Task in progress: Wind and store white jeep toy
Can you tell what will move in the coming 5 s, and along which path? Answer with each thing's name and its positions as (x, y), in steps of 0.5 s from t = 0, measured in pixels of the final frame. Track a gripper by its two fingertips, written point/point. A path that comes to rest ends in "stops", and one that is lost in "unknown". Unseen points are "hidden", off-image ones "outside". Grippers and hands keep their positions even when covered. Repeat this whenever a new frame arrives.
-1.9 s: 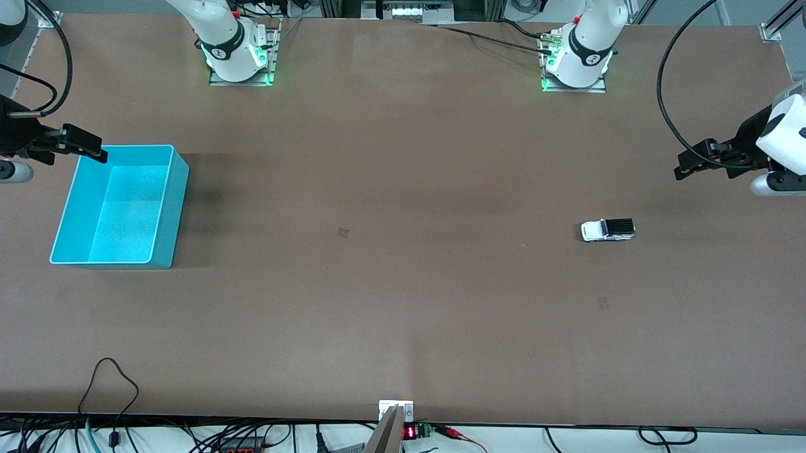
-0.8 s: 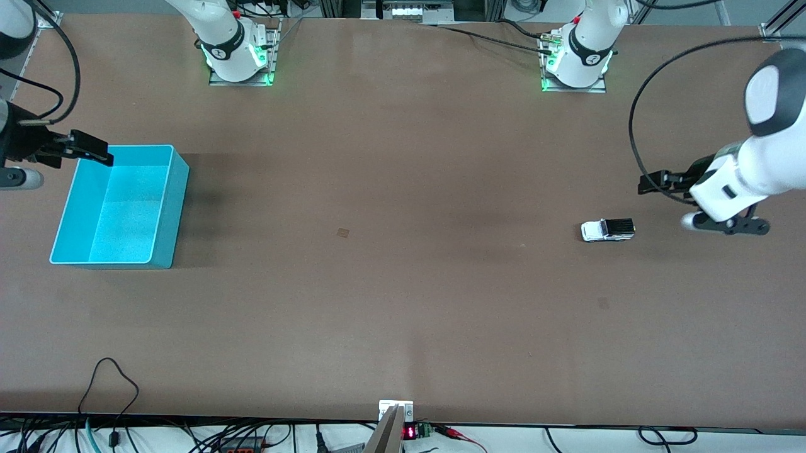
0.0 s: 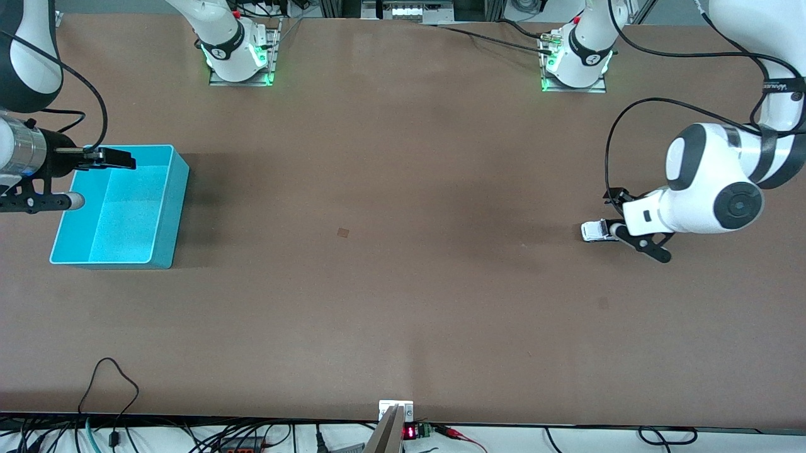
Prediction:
robot's left gripper: (608, 201)/(640, 219) (609, 202)/(623, 234) (617, 210)/(620, 243) (614, 208)/(614, 240) (615, 205)/(616, 237) (613, 210)/(615, 238) (613, 218)/(613, 235) (610, 219)/(611, 237) stops

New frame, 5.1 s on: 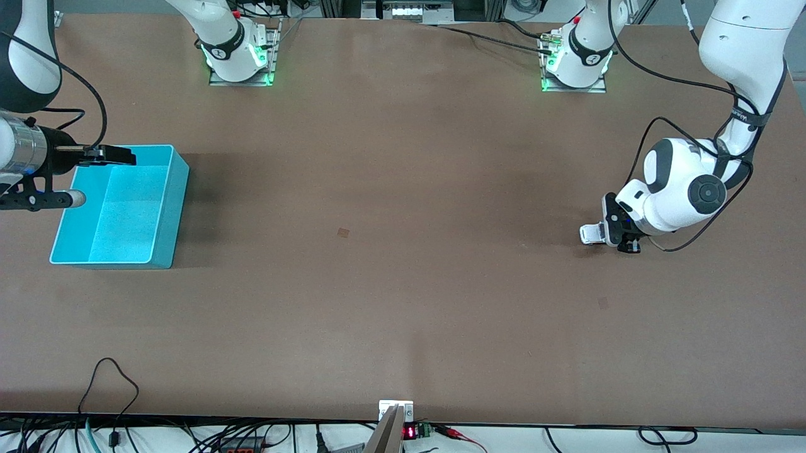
white toy jeep with black roof: (607, 233) (618, 233) (631, 232) (644, 231) (657, 230) (667, 229) (673, 229) (664, 229) (626, 230) (564, 230) (492, 230)
robot's left gripper: (610, 224)/(612, 241) (623, 224)/(625, 241) (637, 223)/(639, 240) (647, 222)/(649, 239) (660, 222)/(662, 239) (670, 222)/(672, 239) (676, 222)/(678, 239) (673, 217)/(675, 247) (696, 211)/(696, 246) (653, 217)/(656, 254) (614, 220)/(632, 256)

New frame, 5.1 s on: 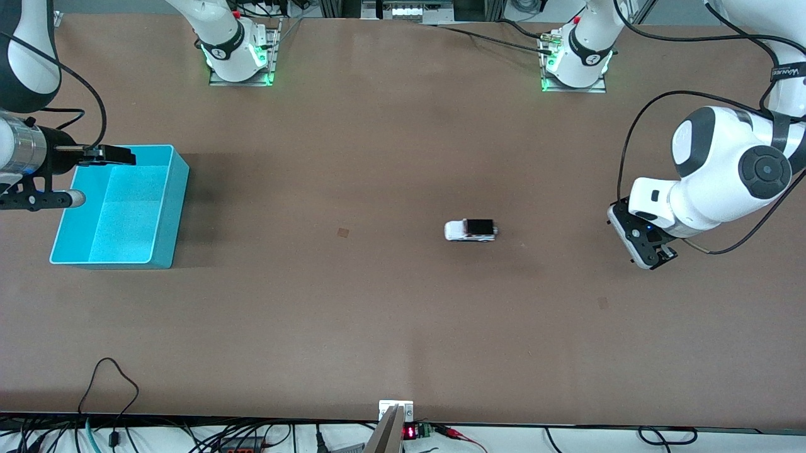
white toy jeep with black roof: (471, 230) (395, 230) (326, 229) (276, 229) (261, 228) stops
robot's left gripper: (611, 223)/(633, 258) (608, 231)/(644, 256) (627, 236)/(669, 244) (664, 217)/(708, 219) (673, 206)/(718, 205) (680, 202)/(725, 201) stops
robot's right gripper: (90, 161)/(133, 160) (90, 161)/(133, 160) (90, 160)/(133, 159) (95, 161)/(136, 160) (91, 161)/(132, 157) (104, 173)/(143, 162) (161, 180)/(194, 156) (208, 195)/(228, 163) (230, 211)/(240, 179) (250, 226)/(257, 195) (254, 236)/(260, 205)

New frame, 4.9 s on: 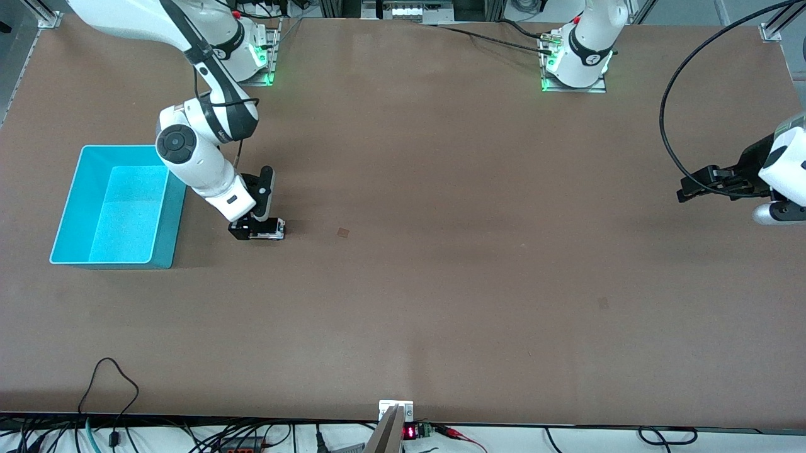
white toy jeep with black roof: (261, 228) (261, 228) (261, 228) (254, 228) (238, 227) (223, 226) (188, 218) (152, 210) (117, 201) (127, 207) (136, 212)
robot's right gripper: (253, 234)/(260, 203) (256, 241)/(262, 210) (259, 244)/(264, 213) (261, 241)/(264, 220) (261, 241)/(264, 225) (215, 234)/(229, 218) (134, 220)/(156, 211) (107, 205)/(129, 203) (105, 202)/(125, 202) (114, 212)/(134, 211) (124, 216)/(142, 215)

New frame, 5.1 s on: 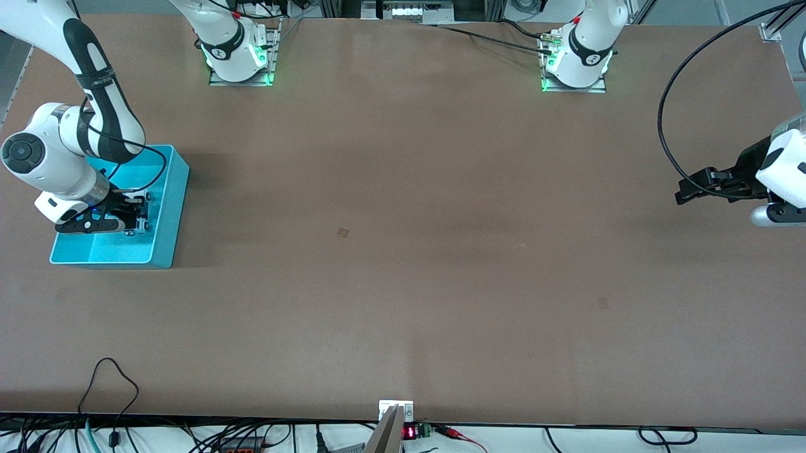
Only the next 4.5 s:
robot's right gripper: (124, 216)/(143, 215) (126, 215)/(147, 214) (110, 215)/(146, 214) (87, 207)/(126, 207) (59, 185)/(102, 184) (3, 157)/(55, 157) (19, 152)/(70, 150) (26, 155)/(77, 152) (29, 156)/(79, 153) (43, 156)/(93, 155)

